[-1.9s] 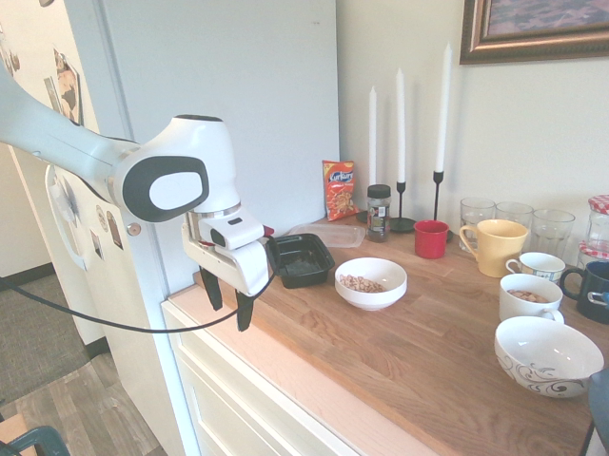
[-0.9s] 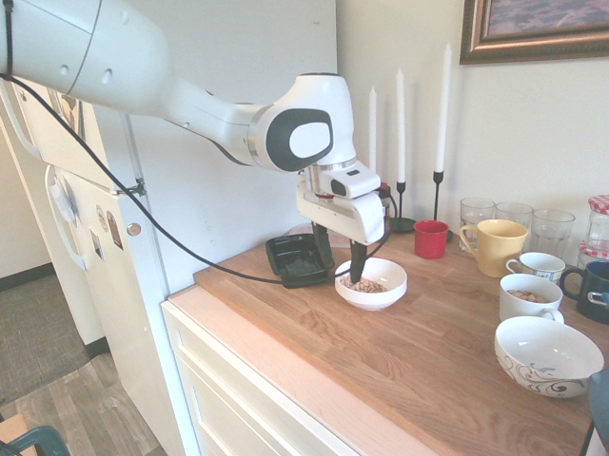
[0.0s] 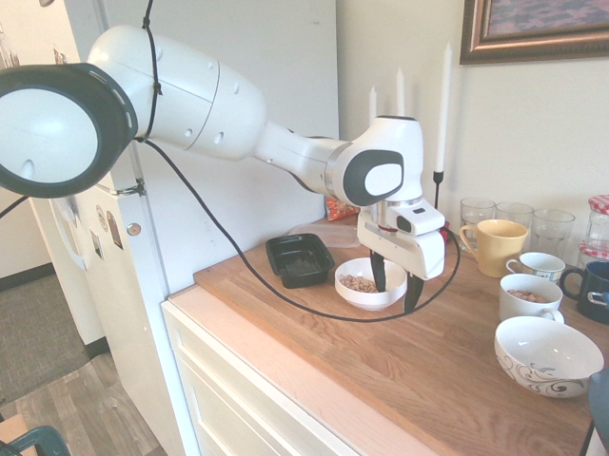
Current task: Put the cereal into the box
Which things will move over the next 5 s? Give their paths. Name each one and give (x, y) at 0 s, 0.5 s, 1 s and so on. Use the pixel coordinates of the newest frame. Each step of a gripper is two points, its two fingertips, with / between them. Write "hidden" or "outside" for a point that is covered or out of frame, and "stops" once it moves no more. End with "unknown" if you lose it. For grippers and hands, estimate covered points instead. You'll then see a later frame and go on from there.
plain white bowl: (371, 283) (371, 283) (371, 283) (368, 281) (364, 278) (357, 281) (358, 280) (363, 264) (352, 246) (333, 233) (325, 230)
cereal: (362, 285) (362, 285) (362, 285) (360, 283) (354, 280) (350, 284) (351, 283) (358, 267) hidden hidden hidden
robot gripper: (382, 291)/(408, 313) (368, 290)/(392, 314) (360, 290)/(382, 314) (369, 290)/(382, 308) (371, 298)/(376, 304) (373, 300)/(377, 305) (376, 295)/(381, 299) (383, 276)/(388, 280) (375, 254)/(380, 257) (355, 235)/(360, 237) (345, 228)/(350, 229)

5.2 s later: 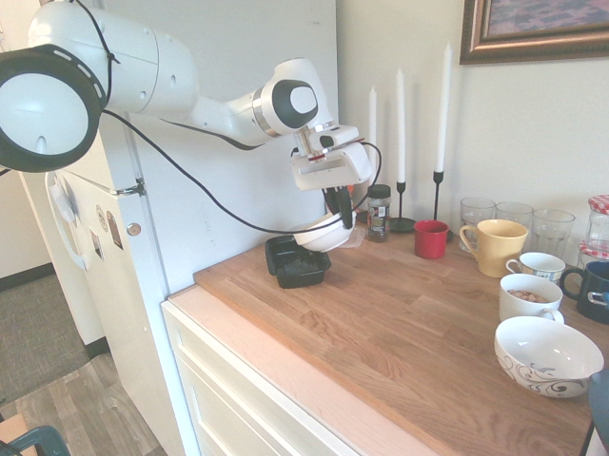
plain white bowl: (324, 230) (331, 241) (328, 237) (328, 232) (326, 228) (325, 224) (325, 223) stops
cereal: hidden hidden hidden hidden hidden hidden (313, 252) (305, 261) (301, 263) stops
robot gripper: (344, 228)/(349, 229) (349, 234)/(354, 235) (344, 229)/(349, 228) (344, 220)/(347, 219) (338, 212)/(342, 210) (334, 206)/(337, 202) (330, 203)/(334, 199) (329, 199)/(332, 196) (327, 198)/(329, 194) (325, 198)/(328, 195) (322, 196)/(325, 191)

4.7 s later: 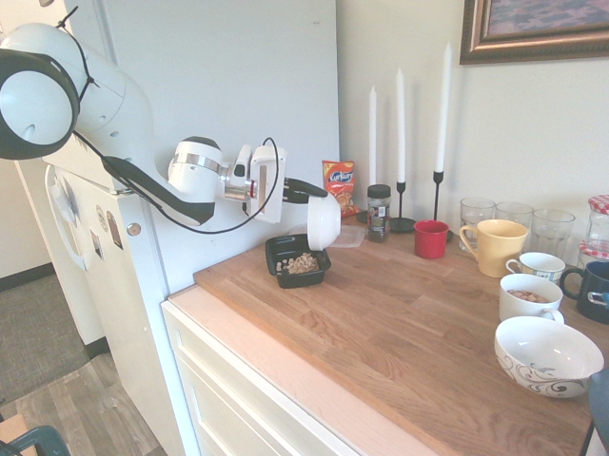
plain white bowl: (324, 221) (321, 218) (320, 217) (319, 223) (320, 224) (321, 225) (320, 225) (322, 223) (342, 210) (368, 205) (355, 231)
robot gripper: (324, 199)/(327, 194) (321, 194)/(324, 190) (319, 192)/(322, 187) (317, 198)/(320, 193) (317, 199)/(319, 194) (316, 199)/(318, 195) (314, 199)/(315, 195) (316, 198)/(318, 193) (344, 189)/(347, 185) (384, 194)/(388, 193) (377, 237)/(382, 240)

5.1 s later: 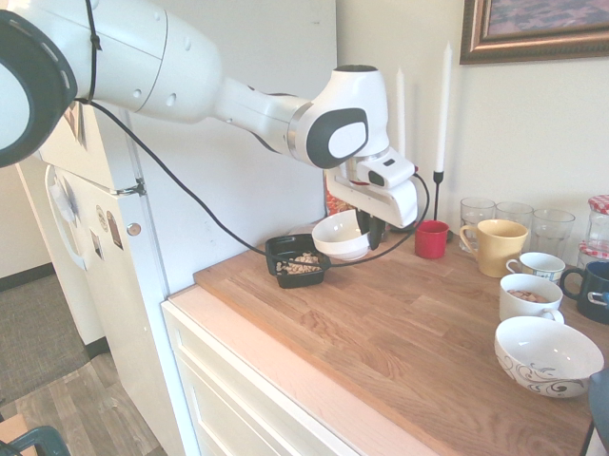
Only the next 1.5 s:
plain white bowl: (346, 235) (349, 264) (357, 280) (360, 285)
robot gripper: (368, 244)/(373, 249) (366, 282)/(371, 287) (374, 298)/(379, 303) (378, 304)/(383, 309)

